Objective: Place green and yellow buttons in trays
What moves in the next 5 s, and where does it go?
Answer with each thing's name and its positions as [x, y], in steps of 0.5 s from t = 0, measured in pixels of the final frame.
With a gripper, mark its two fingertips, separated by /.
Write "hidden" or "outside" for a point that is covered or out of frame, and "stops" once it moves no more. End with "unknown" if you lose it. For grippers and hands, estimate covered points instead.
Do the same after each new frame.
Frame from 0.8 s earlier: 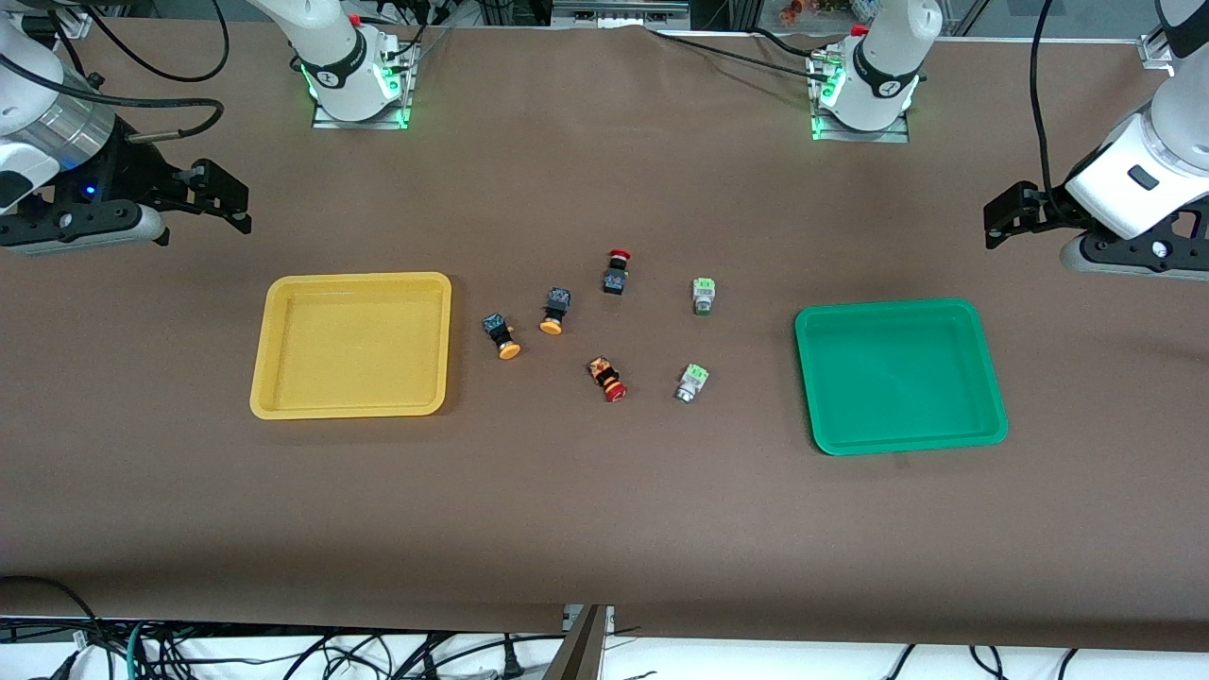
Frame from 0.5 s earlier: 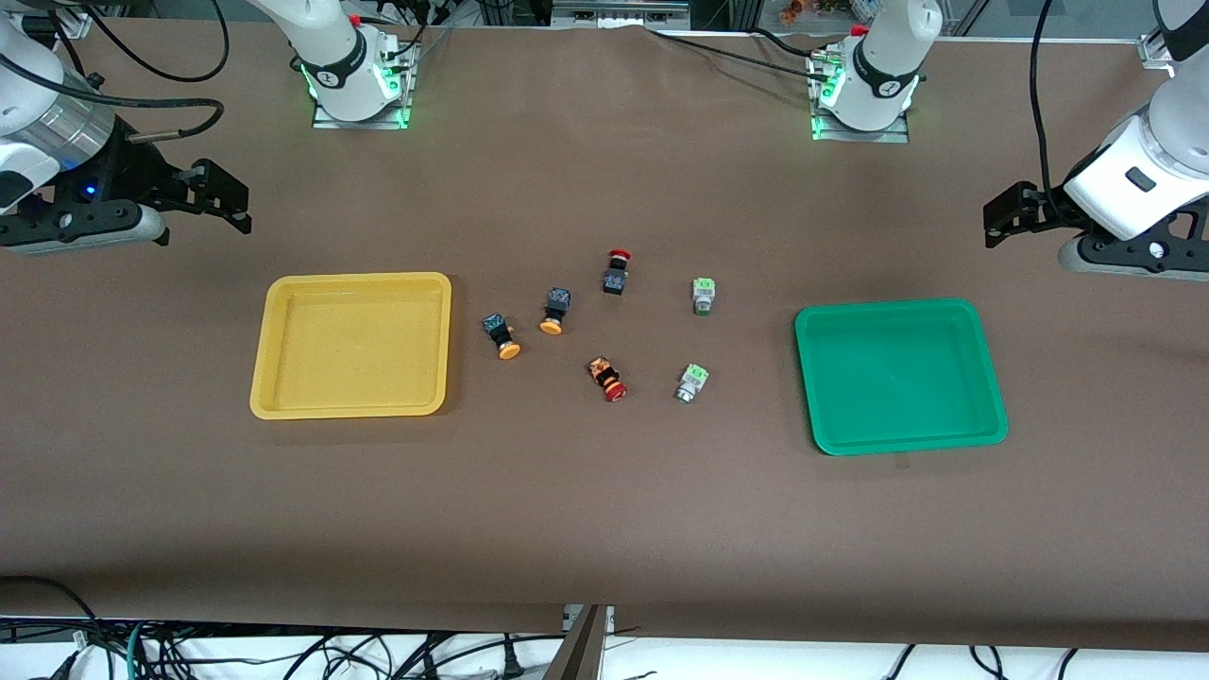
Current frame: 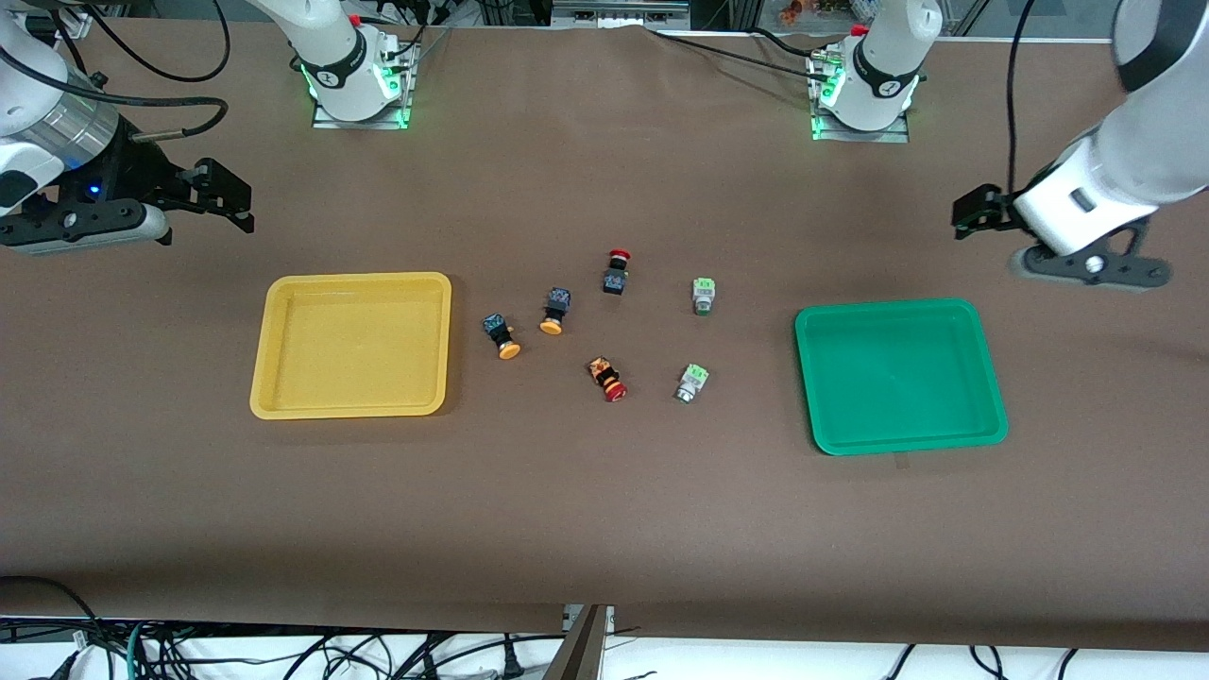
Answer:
yellow button with black body: [501, 336] [501, 336] [501, 336] [501, 336] [501, 336] [501, 336] hidden [374, 353] stops
green and white button: [691, 383] [691, 383] [691, 383] hidden hidden hidden hidden hidden [844, 376] stops
robot's left gripper: [960, 232]/[1035, 241] [790, 314]/[847, 335] [670, 354]/[718, 372] [668, 366]/[712, 384] [684, 378]/[704, 387] [784, 365]/[808, 374] [852, 361]/[874, 370] [824, 348]/[872, 370] [705, 295]/[757, 307] [681, 290]/[725, 297] [694, 294]/[714, 296]
robot's right gripper: [174, 239]/[248, 228] [200, 261]/[272, 249] [311, 307]/[372, 291] [432, 338]/[482, 319] [476, 349]/[523, 333] [484, 343]/[508, 335] [452, 345]/[475, 338] [361, 369]/[384, 358] [370, 358]/[401, 347] [451, 323]/[485, 324] [526, 300]/[556, 311]

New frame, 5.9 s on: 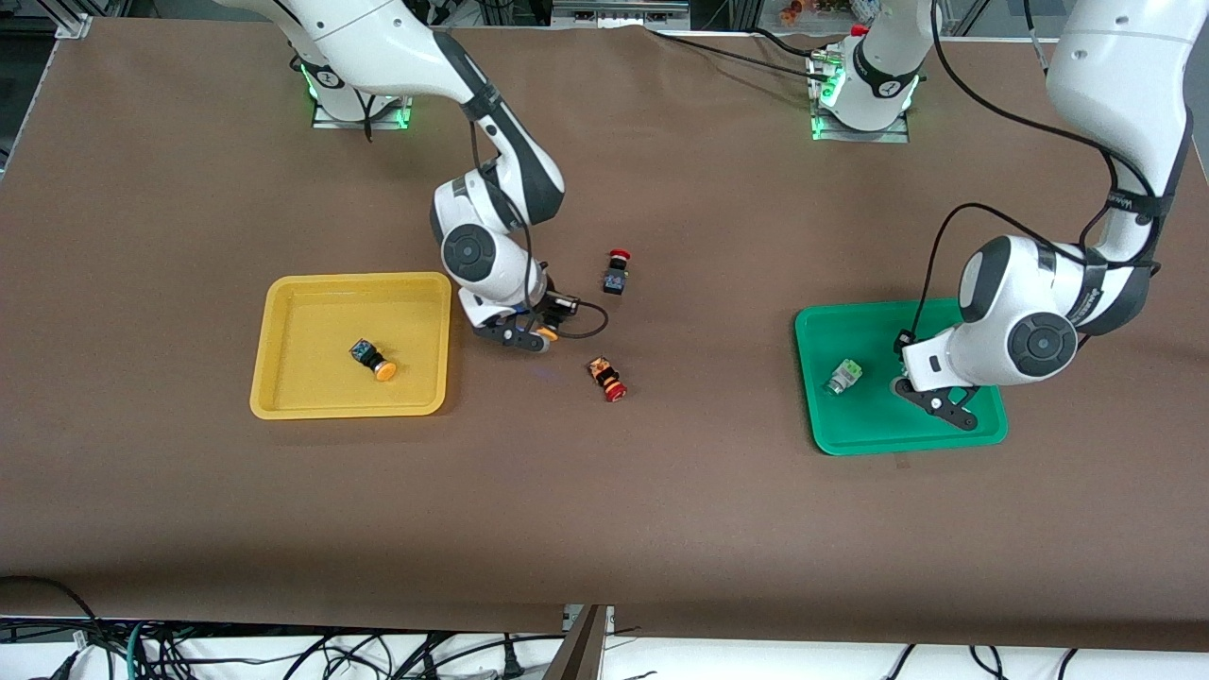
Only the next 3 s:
yellow button with black body: [548, 323] [452, 339] [410, 344] stops
robot's left gripper: [905, 355]/[925, 366] [891, 358]/[929, 382] [944, 278]/[1011, 311] [1012, 235]/[1089, 249] [994, 229]/[1068, 232] [992, 230]/[1066, 233] [983, 229]/[1057, 233]
robot's right gripper: [546, 305]/[566, 310] [430, 326]/[453, 325] [399, 332]/[421, 329] [383, 344]/[434, 337] [324, 293]/[384, 279] [239, 232]/[307, 218] [214, 229]/[286, 217]

